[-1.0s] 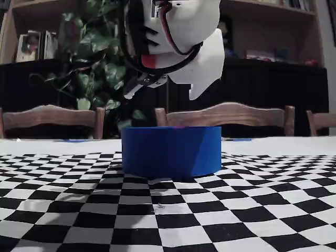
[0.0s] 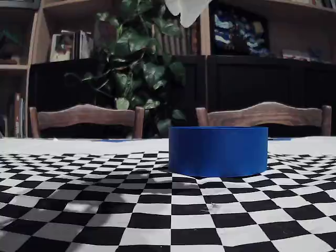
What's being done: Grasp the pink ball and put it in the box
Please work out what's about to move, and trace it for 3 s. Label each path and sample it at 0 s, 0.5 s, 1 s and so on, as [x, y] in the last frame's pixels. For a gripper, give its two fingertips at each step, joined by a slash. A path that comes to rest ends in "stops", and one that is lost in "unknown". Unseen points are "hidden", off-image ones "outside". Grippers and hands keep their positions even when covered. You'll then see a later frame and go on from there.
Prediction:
white robot gripper: [175, 15]/[186, 27] [182, 49]/[189, 58] [188, 81]/[191, 88] [189, 104]/[192, 112] [190, 128]/[192, 137] [191, 142]/[193, 151] [191, 142]/[193, 151]

